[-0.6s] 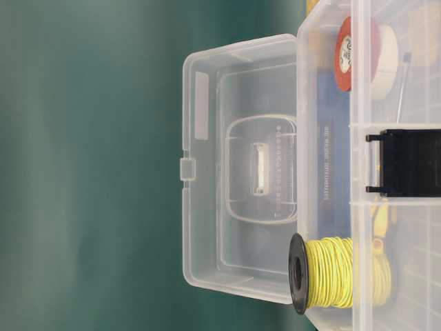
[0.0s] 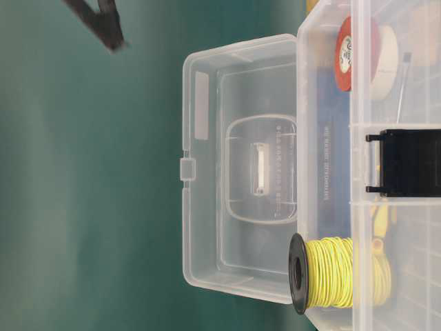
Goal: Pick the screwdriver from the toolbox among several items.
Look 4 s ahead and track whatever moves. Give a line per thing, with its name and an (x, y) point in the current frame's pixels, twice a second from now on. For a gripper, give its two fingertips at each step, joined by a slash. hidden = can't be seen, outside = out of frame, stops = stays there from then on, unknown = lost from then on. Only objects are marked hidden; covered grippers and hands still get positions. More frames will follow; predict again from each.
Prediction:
yellow and black screwdriver: (391, 157) (391, 157) (391, 157) (354, 149) (265, 131) (256, 138) hidden hidden hidden
black robot gripper: (117, 51)/(124, 46) (222, 111)/(223, 108) (327, 172)/(322, 170) (352, 200)/(344, 199) (267, 182)/(259, 183) (263, 204)/(254, 203) outside outside (361, 210)/(356, 218)

